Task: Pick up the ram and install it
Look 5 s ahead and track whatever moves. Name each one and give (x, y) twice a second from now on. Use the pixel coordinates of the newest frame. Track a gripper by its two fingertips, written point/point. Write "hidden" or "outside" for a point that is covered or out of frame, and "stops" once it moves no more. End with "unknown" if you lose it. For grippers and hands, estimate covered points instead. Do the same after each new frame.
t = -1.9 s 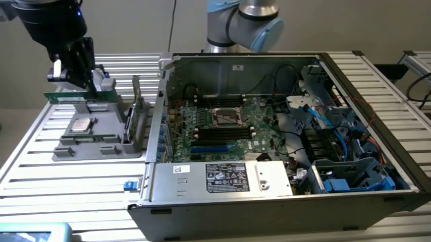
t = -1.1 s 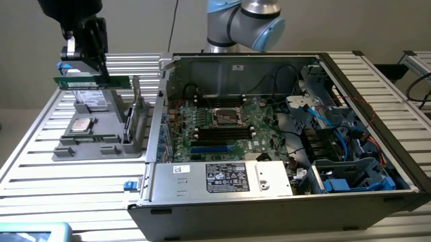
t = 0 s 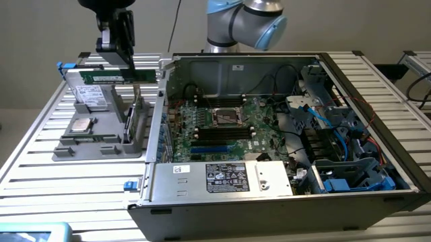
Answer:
green RAM stick: (118, 77) (131, 76) (144, 75) (156, 75) (169, 75) (182, 75) (192, 74) (202, 74) (212, 74) (218, 73) (218, 71)
gripper: (131, 76)/(131, 77) (144, 75)/(143, 76) (156, 75)/(156, 76) (169, 74)/(169, 76) (181, 74)/(181, 75) (194, 74)/(194, 75) (206, 75)/(206, 76) (218, 75)/(218, 77) (226, 74)/(227, 76) (229, 72)/(229, 73) (229, 70)/(229, 71)

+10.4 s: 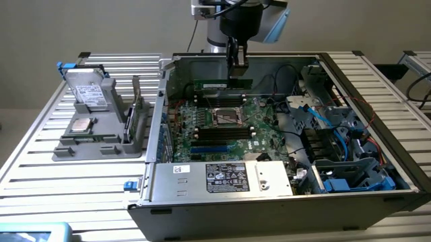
green RAM stick: (223, 85) (223, 87) (224, 89) (224, 92) (224, 95) (224, 97) (224, 100) (224, 102) (224, 104) (224, 106) (224, 108)
gripper: (232, 84)/(232, 85) (232, 86)/(232, 87) (232, 88)/(232, 90) (232, 91)/(232, 92) (232, 94)/(233, 95) (233, 97)/(233, 98) (232, 100)/(233, 101) (232, 102)/(233, 103) (232, 104)/(233, 105) (232, 106)/(233, 107) (232, 107)/(232, 108)

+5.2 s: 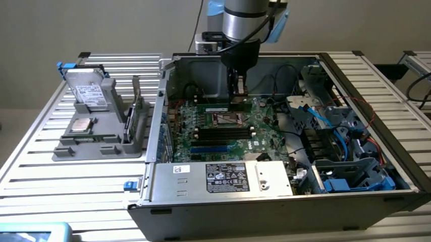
green RAM stick: (224, 108) (225, 110) (226, 111) (226, 112) (226, 113) (226, 114) (226, 116) (226, 117) (226, 119) (226, 121) (226, 123)
gripper: (232, 108)/(232, 109) (233, 109)/(233, 110) (234, 111)/(234, 112) (234, 111)/(234, 112) (234, 112)/(234, 113) (234, 114)/(234, 115) (234, 116)/(234, 117) (234, 117)/(234, 118) (234, 118)/(234, 119) (234, 121)/(234, 122) (234, 122)/(234, 123)

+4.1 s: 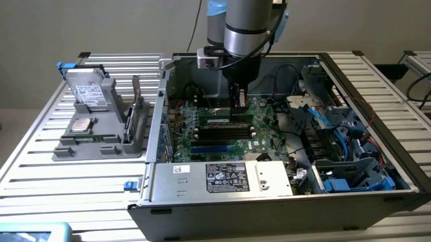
gripper: (233, 118)/(234, 119) (233, 121)/(234, 122) (234, 122)/(234, 123) (234, 124)/(234, 125) (234, 125)/(234, 126) stops

